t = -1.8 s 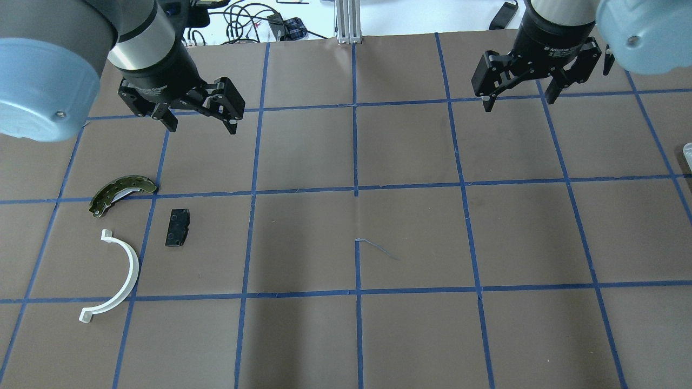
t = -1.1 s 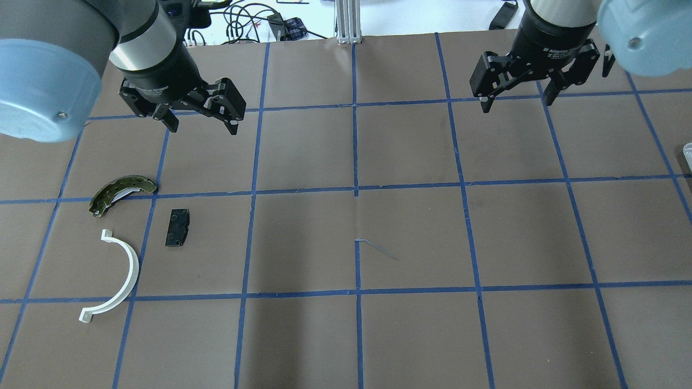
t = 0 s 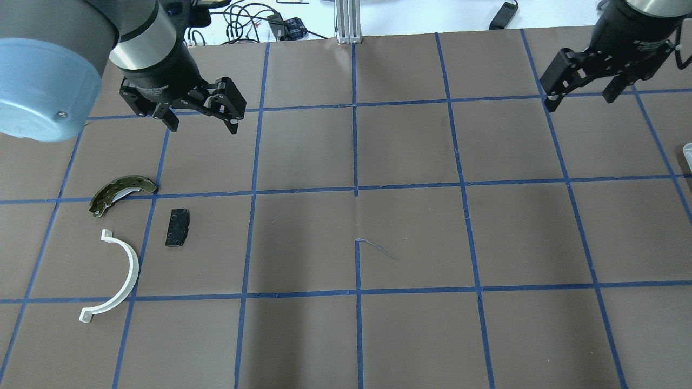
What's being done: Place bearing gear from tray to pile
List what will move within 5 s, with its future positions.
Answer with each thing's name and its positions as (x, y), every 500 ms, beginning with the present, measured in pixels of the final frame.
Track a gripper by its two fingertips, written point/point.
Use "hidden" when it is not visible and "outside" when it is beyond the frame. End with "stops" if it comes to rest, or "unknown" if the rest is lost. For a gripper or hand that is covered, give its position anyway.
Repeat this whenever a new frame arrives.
robot's right gripper: (550, 107)/(605, 99) (648, 130)/(687, 112) outside outside outside outside outside outside outside outside outside

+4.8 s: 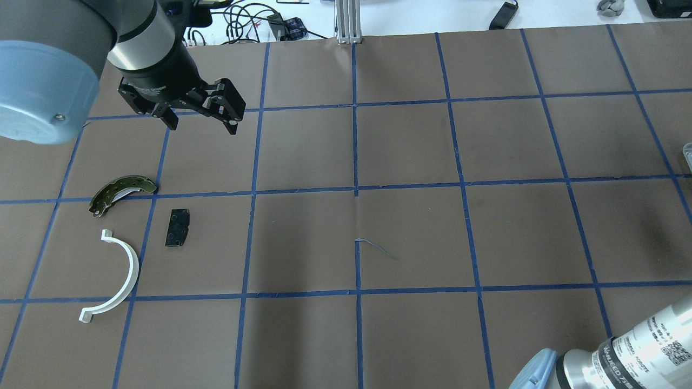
small black bearing gear: hidden hidden hidden hidden hidden (607, 124) (514, 121) (425, 150) (347, 194) (319, 223) (311, 223)
robot's right gripper: outside outside outside outside outside (607, 123)/(612, 116) (517, 120)/(524, 113) (425, 146)/(434, 142) (341, 197)/(352, 194) (322, 210)/(353, 203) (402, 159)/(438, 143)

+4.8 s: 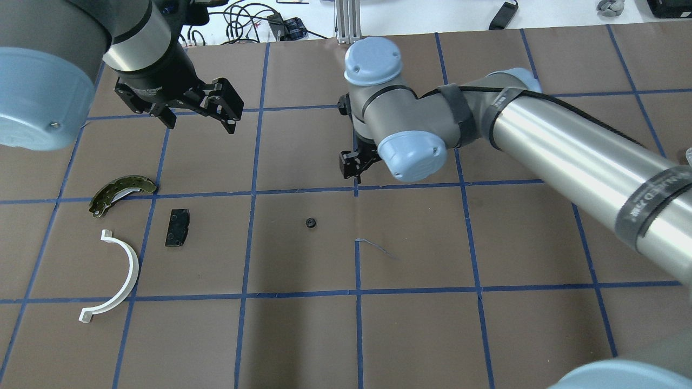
small black bearing gear: (311, 223) (311, 223) (311, 223) (311, 223) (311, 223) (312, 223) (308, 219) (282, 202) (218, 188) (162, 194) (149, 209)
robot's left gripper: (177, 125)/(232, 129) (210, 157)/(261, 157) (264, 191)/(309, 191) (282, 221)/(322, 220) (292, 222)/(329, 220) (298, 219)/(329, 218) (309, 216)/(318, 216) (283, 198)/(292, 198) (215, 185)/(224, 185) (159, 190)/(168, 191) (146, 211)/(154, 212)
robot's right gripper: (362, 178)/(401, 165) (479, 137)/(514, 117) (607, 137)/(634, 111) outside outside outside outside outside outside stops

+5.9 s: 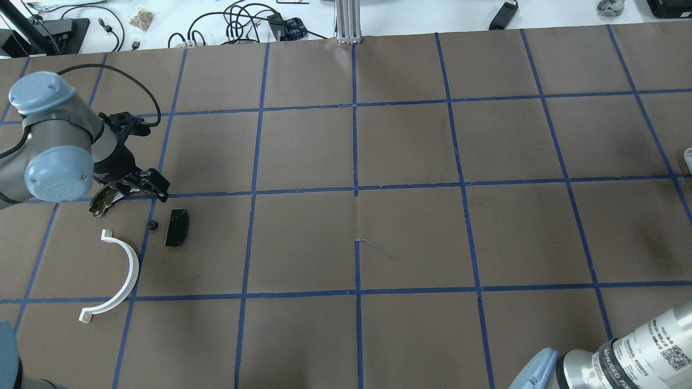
small black bearing gear: hidden hidden (669, 151) (554, 147) (436, 178) (381, 202) (346, 219) stops
robot's left gripper: (131, 193)/(164, 198) (119, 161)/(163, 165) (127, 149)/(180, 153) (155, 159)/(211, 162) (157, 163)/(214, 166) (157, 161)/(213, 164) (157, 159)/(214, 163) (159, 161)/(215, 164) (179, 173)/(234, 172) (247, 201)/(297, 199) (292, 225)/(334, 223)
robot's right gripper: outside outside outside (555, 141)/(564, 136) (431, 177)/(441, 174) (362, 216)/(373, 215) (340, 220)/(351, 221) (350, 185)/(389, 184) (432, 126)/(476, 116) (461, 97)/(514, 85) (461, 92)/(519, 84)

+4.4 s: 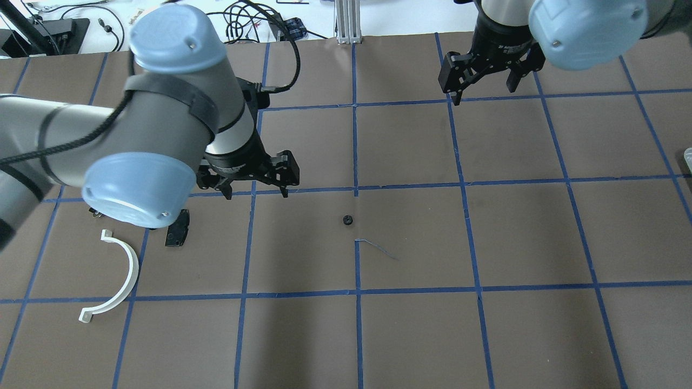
small black bearing gear: (348, 219) (348, 219) (348, 219) (348, 219) (348, 219) (348, 219) (349, 221) (335, 221) (285, 225) (198, 229) (140, 234)
robot's left gripper: (233, 194)/(284, 192) (284, 223)/(328, 220) (314, 224)/(354, 222) (325, 222)/(364, 220) (328, 221)/(366, 220) (331, 223)/(365, 222) (341, 222)/(356, 222) (340, 219)/(350, 219) (281, 224)/(291, 224) (179, 228)/(189, 229) (133, 234)/(143, 235)
robot's right gripper: (457, 100)/(508, 89) (458, 92)/(516, 84) (490, 92)/(548, 87) (497, 102)/(556, 98) (496, 103)/(556, 99) (495, 105)/(554, 101) (495, 111)/(554, 107) stops

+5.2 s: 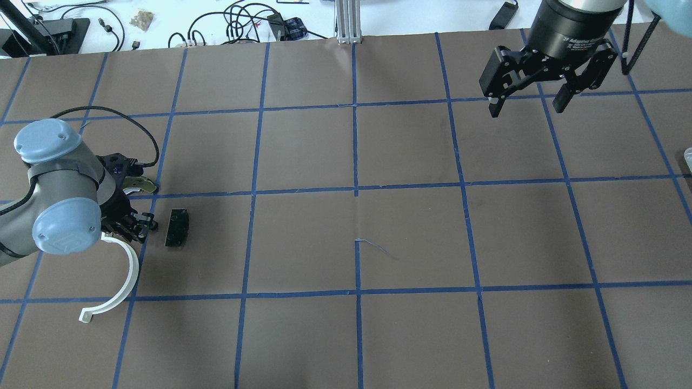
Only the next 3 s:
small black bearing gear: (137, 238) (140, 245) (146, 245) (154, 246) stops
robot's left gripper: (133, 238)/(143, 239) (137, 246)/(147, 247) (142, 246)/(152, 246) (130, 241)/(160, 243) (123, 209)/(163, 209) (154, 140)/(206, 141) (198, 144)/(255, 142)

